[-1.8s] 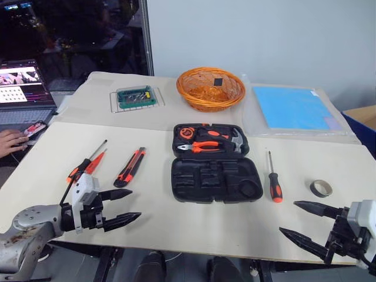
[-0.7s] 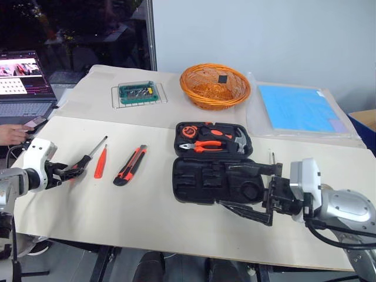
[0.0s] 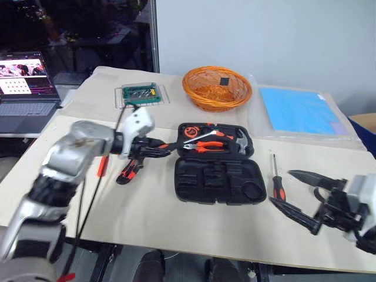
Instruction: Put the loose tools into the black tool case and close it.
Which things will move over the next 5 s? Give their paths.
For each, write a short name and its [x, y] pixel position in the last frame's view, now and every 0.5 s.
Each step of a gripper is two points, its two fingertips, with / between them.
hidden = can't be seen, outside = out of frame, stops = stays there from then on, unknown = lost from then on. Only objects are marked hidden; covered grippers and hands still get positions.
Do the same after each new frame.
black and orange screwdriver: [183, 143] [197, 154] [209, 163] [209, 162] [206, 163] [206, 162] [205, 162] stops
black and orange screwdriver: [278, 182] [279, 182] [280, 182] [279, 182] [276, 181] [272, 180] [254, 175] [236, 171] [225, 168] [223, 170] [222, 173]
left gripper: [171, 153]/[166, 144] [187, 160]/[184, 152] [200, 162]/[199, 155] [199, 165]/[200, 152] [203, 172]/[205, 157] [211, 168]/[208, 152] [194, 180]/[189, 160] [176, 192]/[171, 169] [165, 198]/[159, 173] [164, 195]/[158, 171] [163, 192]/[156, 169]
right gripper: [269, 197]/[287, 172] [272, 195]/[293, 170] [273, 193]/[296, 169] [266, 192]/[289, 169] [268, 187]/[293, 169] [271, 187]/[296, 178] [259, 182]/[275, 173] [248, 176]/[255, 168] [238, 172]/[240, 163] [229, 170]/[231, 161] [224, 171]/[225, 162]

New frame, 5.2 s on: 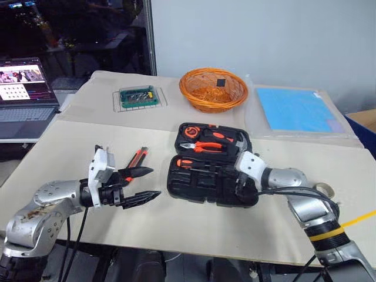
orange voltage tester pen: hidden [103, 163] [102, 163] [134, 146] [197, 166] [199, 174] stops
orange and black utility knife: [132, 167] [131, 166] [130, 167] [133, 165] [132, 166] [134, 166] [135, 165] [136, 165] [131, 167] [134, 166] [155, 172]
left gripper: [162, 192]/[154, 170] [126, 157]/[106, 152] [109, 167]/[97, 167] [134, 152]/[126, 148] [188, 170]/[186, 161] [193, 175]/[191, 169] [196, 173]/[195, 168] [198, 171]/[199, 167] [195, 171]/[196, 166] [156, 165]/[143, 158] [161, 175]/[150, 167]
right gripper: [229, 176]/[227, 170] [216, 171]/[222, 155] [213, 190]/[220, 156] [230, 198]/[240, 165] [263, 203]/[281, 171] [275, 208]/[294, 178] [271, 206]/[290, 175] [267, 203]/[286, 173] [257, 201]/[275, 169] [243, 199]/[257, 167] [251, 204]/[263, 170]

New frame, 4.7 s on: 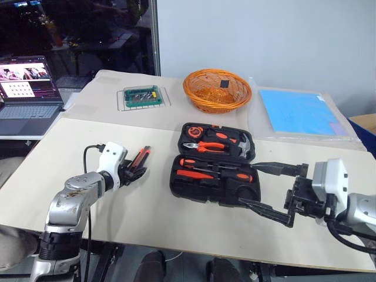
orange and black utility knife: [135, 166] [169, 176] [203, 186] [204, 191] [204, 194] stops
black tape roll: hidden hidden [325, 193] [327, 194] [327, 194] [327, 194] [327, 194] [327, 193] [324, 191] [316, 181] [279, 183]
left gripper: [147, 168]/[132, 161] [171, 180]/[162, 171] [196, 193]/[193, 182] [199, 199]/[194, 184] [198, 196]/[193, 184] [195, 186]/[192, 181] [202, 182]/[198, 171] [216, 176]/[211, 153] [225, 182]/[223, 155] [223, 186]/[221, 158] [199, 197]/[200, 170]
right gripper: [238, 199]/[250, 166] [260, 207]/[273, 174] [282, 214]/[295, 182] [279, 214]/[293, 182] [274, 213]/[289, 181] [271, 214]/[286, 183] [293, 212]/[315, 189] [317, 198]/[341, 190] [309, 192]/[322, 186] [305, 183]/[316, 177] [269, 190]/[278, 182]

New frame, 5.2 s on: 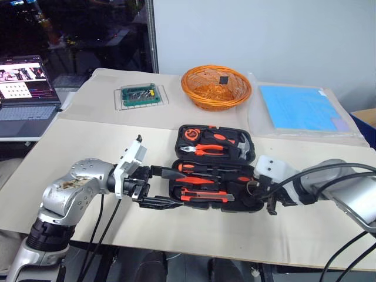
black tool case: [216, 169] [214, 169] [214, 169] [215, 169] [215, 169] [213, 156] [210, 166] [208, 181] [207, 182] [206, 155] [204, 148]
black and orange screwdriver: [205, 169] [204, 169] [204, 169] [204, 169] [203, 169] [203, 160] [200, 163] [197, 169] hidden hidden hidden
black and orange screwdriver: [225, 177] [224, 177] [224, 178] [224, 178] [224, 178] [222, 168] [219, 172] [217, 179] hidden hidden hidden
orange voltage tester pen: [196, 180] [194, 180] [194, 180] [194, 180] [194, 180] [193, 171] [189, 172] [186, 175] hidden hidden hidden
orange and black utility knife: [205, 196] [204, 196] [203, 196] [203, 197] [203, 196] [202, 185] [197, 187] [192, 191] hidden hidden hidden
black tape roll: [257, 189] [250, 197] [248, 198] [248, 200] [248, 200] [245, 188] [239, 194] [234, 202] hidden hidden hidden
left gripper: [184, 203]/[186, 176] [185, 204]/[186, 176] [180, 172]/[177, 155] [185, 144]/[182, 137] [184, 141]/[182, 136] [181, 133]/[179, 127] [171, 151]/[168, 141] [151, 176]/[147, 162] [158, 197]/[161, 172] [185, 184]/[177, 157] [198, 181]/[192, 157]
right gripper: [247, 197]/[254, 188] [244, 205]/[250, 194] [238, 182]/[243, 172] [249, 150]/[252, 145] [248, 146]/[250, 141] [247, 137]/[248, 133] [255, 158]/[259, 153] [271, 195]/[277, 189] [238, 212]/[243, 205] [229, 172]/[234, 164] [216, 174]/[231, 163]

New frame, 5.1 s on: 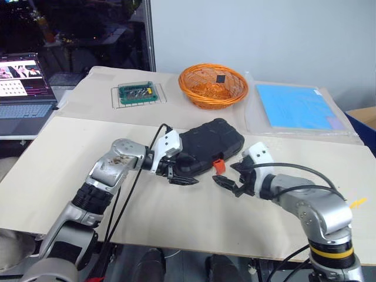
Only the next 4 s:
black tool case: [203, 147] [203, 147] [202, 147] [200, 147] [197, 146] [194, 145] [193, 147] [193, 149] [195, 150]
left gripper: [199, 182]/[195, 159] [198, 182]/[195, 159] [196, 180]/[193, 159] [194, 177]/[190, 159] [193, 176]/[189, 157] [192, 175]/[187, 154] [192, 175]/[187, 155] [189, 175]/[182, 156] [185, 172]/[170, 152]
right gripper: [212, 177]/[230, 166] [213, 173]/[226, 166] [212, 169]/[224, 164] [213, 165]/[225, 160] [214, 165]/[225, 158] [208, 158]/[219, 155] [207, 153]/[218, 151] [208, 158]/[218, 154] [219, 166]/[229, 158]

